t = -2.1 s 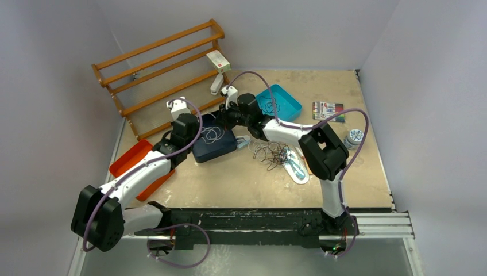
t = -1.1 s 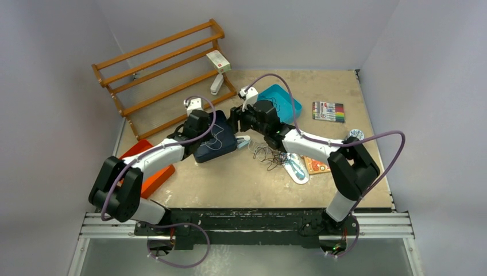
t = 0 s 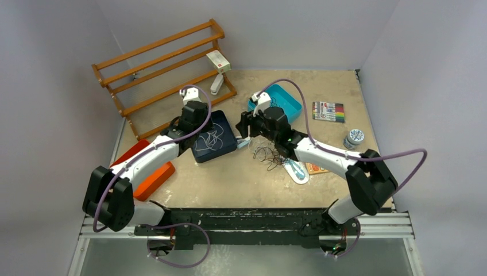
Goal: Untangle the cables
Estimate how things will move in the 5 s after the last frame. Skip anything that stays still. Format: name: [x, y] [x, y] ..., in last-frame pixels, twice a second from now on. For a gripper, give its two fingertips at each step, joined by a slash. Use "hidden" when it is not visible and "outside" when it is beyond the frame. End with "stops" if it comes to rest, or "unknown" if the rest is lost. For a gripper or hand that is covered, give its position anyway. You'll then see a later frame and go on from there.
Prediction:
white cable: [260, 146] [260, 146] [260, 146] [260, 146] [260, 146] [260, 145] [259, 141] [259, 139] [259, 137] [259, 134] [258, 119]
robot's left gripper: [201, 122]/[210, 120] [208, 123]/[218, 122] [240, 129]/[249, 131] [250, 137]/[258, 139] [252, 143]/[257, 144] [254, 142]/[255, 142] [254, 133]/[255, 133] [256, 129]/[256, 129] [258, 125]/[259, 126] [258, 126]/[258, 127] [252, 114]/[253, 114]
robot's right gripper: [237, 125]/[249, 119] [261, 127]/[273, 126] [270, 131]/[281, 131] [271, 134]/[282, 133] [271, 134]/[282, 134] [271, 134]/[283, 134] [276, 129]/[289, 129] [272, 132]/[287, 129] [266, 134]/[280, 130] [262, 128]/[274, 125] [263, 130]/[270, 129]

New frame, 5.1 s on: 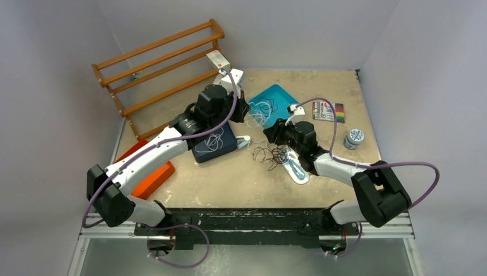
white cable: [258, 114] [242, 111] [232, 121] [221, 131] [215, 138] [215, 137] [215, 137] [215, 137] [215, 137] [215, 137] hidden
robot's left gripper: [249, 107]/[250, 107] [234, 101]/[235, 101] [209, 108]/[210, 108] [207, 124]/[208, 124] [204, 122]/[214, 122] [210, 118]/[222, 118] [242, 133]/[251, 135] [247, 142]/[255, 145] [249, 142]/[256, 144] [251, 143]/[252, 143] [253, 131]/[254, 131]
robot's right gripper: [264, 130]/[271, 129] [264, 127]/[272, 126] [263, 127]/[271, 125] [263, 127]/[271, 125] [263, 127]/[272, 125] [268, 126]/[277, 124] [273, 129]/[283, 129] stops

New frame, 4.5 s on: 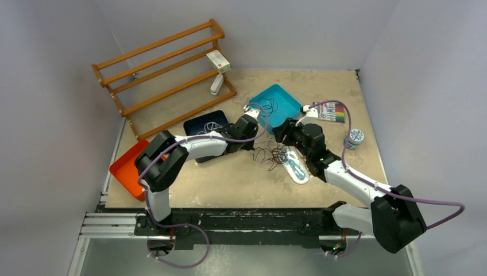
white cable: [267, 147] [268, 145] [267, 143] [266, 141] [264, 138] [262, 134] [264, 130] [266, 126] [263, 119] [260, 120] [259, 120]
dark tangled cable: [270, 156] [269, 156] [269, 157] [269, 158] [269, 159] [269, 161] [270, 161] [270, 162] [267, 161] [258, 148] [260, 150]
robot's left gripper: [251, 143]/[252, 144] [254, 130]/[254, 130] [256, 125]/[257, 126] [262, 120]/[263, 121] [265, 109]/[266, 109] [259, 105]/[260, 106] [257, 101]/[258, 102] [261, 93]/[262, 94] stops
robot's right gripper: [274, 128]/[283, 129] [271, 130]/[283, 128] [266, 131]/[279, 128] [261, 129]/[273, 127] [259, 128]/[269, 127] [259, 127]/[268, 126] [259, 125]/[269, 125] [264, 127]/[277, 121] [262, 130]/[275, 121] [263, 124]/[277, 117] [258, 118]/[272, 114]

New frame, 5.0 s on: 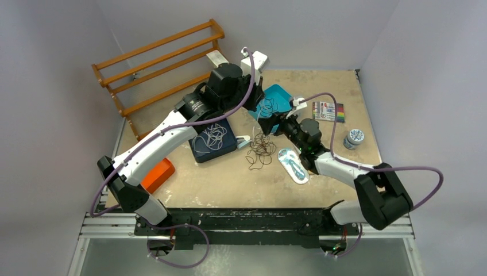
robot's left gripper: [264, 94]/[265, 95] [257, 98]/[258, 98] [254, 96]/[255, 97] [255, 88]/[256, 89] [255, 88]/[256, 88] [255, 87]/[256, 88] [254, 86]/[255, 86] stops
robot's right gripper: [258, 118]/[271, 113] [263, 122]/[273, 121] [262, 133]/[275, 127] [268, 135]/[280, 126] [267, 136]/[277, 131] [268, 126]/[276, 122] [259, 128]/[268, 120] [257, 129]/[266, 121] [256, 133]/[264, 125] [257, 132]/[264, 125] [261, 129]/[270, 120]

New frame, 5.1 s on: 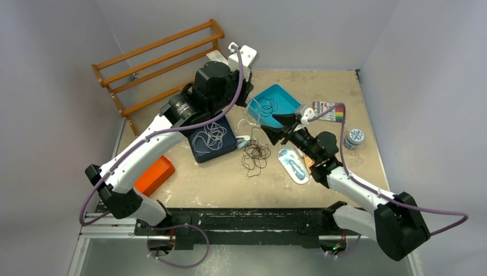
white cable: [250, 117] [251, 118] [260, 115] [269, 112] [276, 112] [277, 112] [276, 113] [274, 112] [271, 108] [277, 108] [275, 106]
robot's left gripper: [252, 85]/[253, 86] [253, 88]/[254, 88] [252, 94]/[254, 95] [236, 95]/[250, 104] [224, 98]/[240, 105] [226, 104]/[241, 111] [246, 105]/[260, 112] [259, 106]/[269, 111] [265, 99]/[267, 100] [255, 104]/[256, 104] [243, 106]/[244, 106]
robot's right gripper: [262, 124]/[271, 115] [254, 112]/[262, 104] [260, 104]/[260, 104] [275, 99]/[275, 99] [284, 101]/[284, 101] [286, 101]/[286, 101] [283, 101]/[283, 101] [282, 98]/[282, 98] [280, 100]/[280, 100] [295, 99]/[295, 99] [303, 92]/[303, 92]

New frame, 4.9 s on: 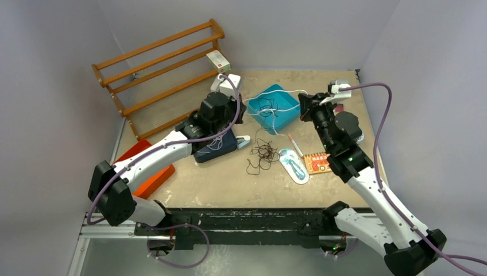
white cable: [274, 107] [281, 104] [279, 104] [276, 97] [284, 101] [288, 112] [284, 118] [283, 120] [282, 120] [283, 119] [289, 108]
robot's left gripper: [245, 106]/[245, 107] [239, 105]/[240, 105] [236, 104]/[237, 105] [245, 95]/[246, 96] [248, 113]/[256, 120] [239, 108]/[249, 116] [254, 116]/[262, 126] [265, 122]/[271, 132] [273, 128]/[273, 129] [269, 142]/[270, 142] [261, 134]/[268, 138]
robot's right gripper: [301, 93]/[301, 93] [312, 89]/[312, 89] [306, 88]/[306, 88] [313, 70]/[313, 70] [313, 65]/[313, 65] [306, 73]/[306, 73] [295, 83]/[295, 83] [291, 84]/[291, 84] [291, 85]/[291, 85] [297, 85]/[297, 85] [308, 70]/[308, 70]

